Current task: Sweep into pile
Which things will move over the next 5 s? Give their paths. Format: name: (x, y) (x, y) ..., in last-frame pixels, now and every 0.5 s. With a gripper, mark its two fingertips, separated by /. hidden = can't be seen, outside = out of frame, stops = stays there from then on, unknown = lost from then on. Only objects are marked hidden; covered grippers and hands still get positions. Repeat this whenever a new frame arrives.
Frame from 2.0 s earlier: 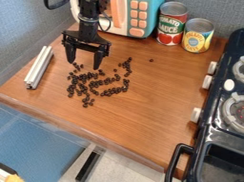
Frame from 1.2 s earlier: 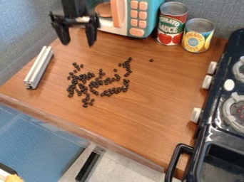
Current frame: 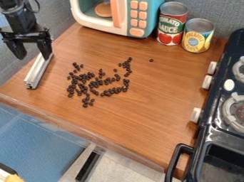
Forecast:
silver aluminum bar: (39, 67) (39, 67) (39, 67) (40, 64) (48, 48) (95, 44) (143, 45) (160, 56) (172, 62) (171, 66) (161, 68)
black robot gripper: (21, 59)/(47, 60) (24, 64)/(46, 64) (26, 69)/(46, 69) (32, 68)/(45, 67) (41, 52)/(54, 51) (88, 47)/(103, 46) (137, 51)/(151, 49) (153, 61)/(167, 59) (167, 67)/(180, 63) (165, 71)/(178, 67) (155, 72)/(169, 68)

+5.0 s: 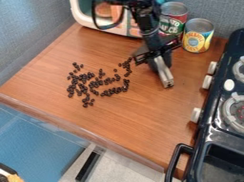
silver aluminum bar: (161, 68) (135, 71) (113, 77) (97, 79) (79, 79) (78, 72) (95, 68) (115, 83) (110, 99) (96, 103) (87, 96)
dark coffee beans: (97, 82) (97, 82) (91, 83) (82, 85) (71, 87) (69, 87) stops
black robot gripper: (155, 72)/(169, 68) (129, 76)/(143, 72) (108, 82)/(122, 77) (91, 83)/(105, 79) (72, 83)/(87, 79) (72, 77)/(86, 73) (90, 74)/(103, 68) (110, 89)/(124, 85) (103, 104)/(118, 100) (88, 107)/(103, 104) (80, 101)/(95, 97)

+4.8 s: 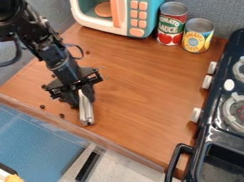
silver aluminum bar: (85, 101) (90, 87) (101, 59) (101, 49) (101, 46) (97, 54) (90, 66) (78, 72) (75, 62) (93, 53) (109, 61)
black robot gripper: (77, 106)/(93, 102) (84, 93)/(99, 89) (96, 65)/(110, 58) (96, 56)/(108, 50) (98, 53)/(109, 46) (93, 60)/(104, 52) (85, 73)/(97, 64) (74, 78)/(84, 70) (71, 69)/(82, 59) (88, 59)/(101, 51) (104, 66)/(117, 63)

